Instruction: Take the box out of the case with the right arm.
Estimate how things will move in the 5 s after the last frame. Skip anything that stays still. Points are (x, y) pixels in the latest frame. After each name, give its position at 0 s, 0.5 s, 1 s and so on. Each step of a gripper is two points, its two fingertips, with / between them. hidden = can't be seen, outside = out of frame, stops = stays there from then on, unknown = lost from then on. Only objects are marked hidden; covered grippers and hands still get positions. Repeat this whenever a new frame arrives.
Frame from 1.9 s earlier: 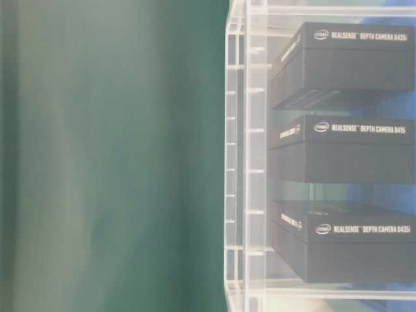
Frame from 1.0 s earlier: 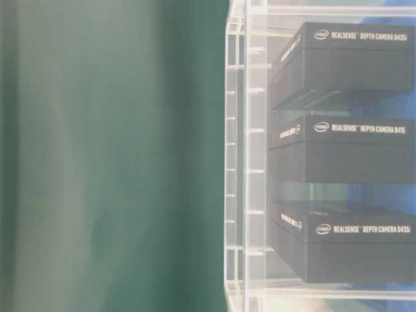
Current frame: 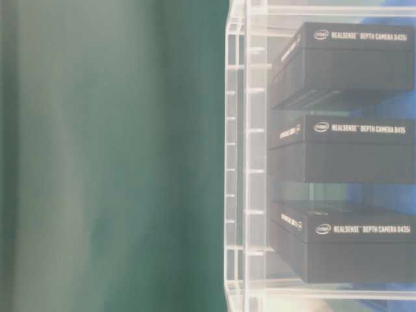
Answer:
robot's right gripper: outside outside outside outside outside outside outside outside outside (173, 28)/outside (176, 152)/(183, 75)

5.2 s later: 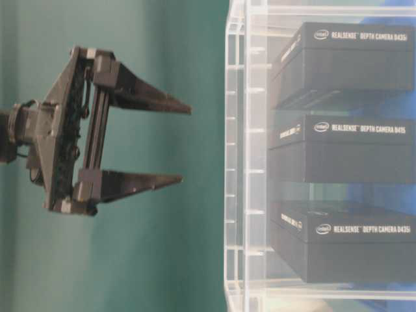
robot's right gripper: (176, 180)/(184, 104) (178, 188)/(186, 111) (178, 188)/(186, 111) (179, 189)/(186, 112) (180, 189)/(188, 112) (188, 192)/(195, 114) (236, 194)/(241, 116) (291, 194)/(297, 115) (310, 192)/(315, 112) (307, 187)/(312, 120) (308, 181)/(312, 125)

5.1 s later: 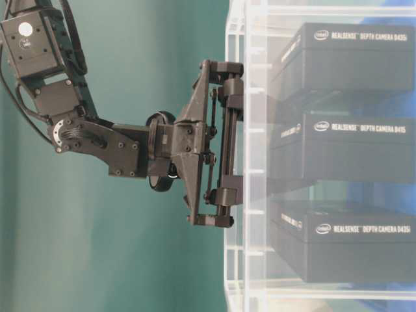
black RealSense D415 box: (343, 148) (313, 139) (194, 142) (127, 139) (124, 137) (124, 137) (124, 137) (124, 135) (123, 132) (105, 120) (87, 94)
robot's right gripper: (308, 181)/(312, 125) (277, 175)/(278, 119) (167, 175)/(169, 120) (107, 170)/(111, 114) (107, 170)/(111, 113) (107, 170)/(111, 113) (107, 169)/(111, 113) (107, 169)/(111, 113) (108, 165)/(110, 108) (95, 168)/(97, 102) (42, 155)/(50, 53)

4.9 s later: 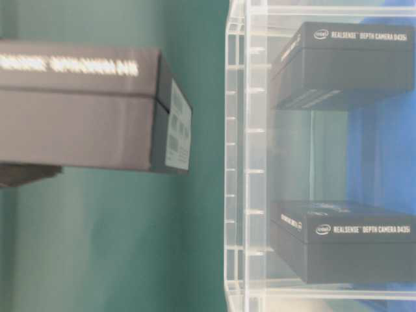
black RealSense D415 box: (88, 107) (86, 67) (155, 76) (307, 102) (392, 120) (402, 127) stops
robot's right gripper: (56, 163)/(62, 70) (15, 136)/(27, 15) (74, 155)/(80, 34) (264, 184)/(267, 63) outside outside outside (253, 180)/(260, 29) (241, 105)/outside outside outside

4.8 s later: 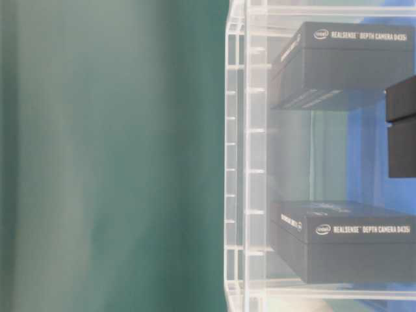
robot's right gripper: outside outside outside outside (189, 51)/outside (194, 204)/(205, 131) (201, 279)/(219, 203) (207, 282)/(225, 202) stops

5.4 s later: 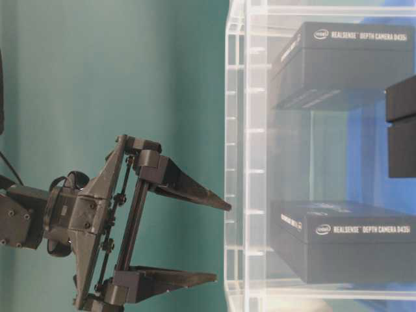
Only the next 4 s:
black RealSense D435i box: (344, 240) (344, 241) (344, 242) (344, 242) (344, 242) (341, 241) (326, 235) (222, 240) (155, 239)
robot's right gripper: (206, 283)/(223, 202) (222, 280)/(238, 199) (267, 276)/(282, 197) (292, 280)/(305, 201) (297, 279)/(310, 202) (301, 270)/(312, 209) (274, 261)/(282, 202) (179, 260)/(188, 200) (116, 257)/(129, 197)

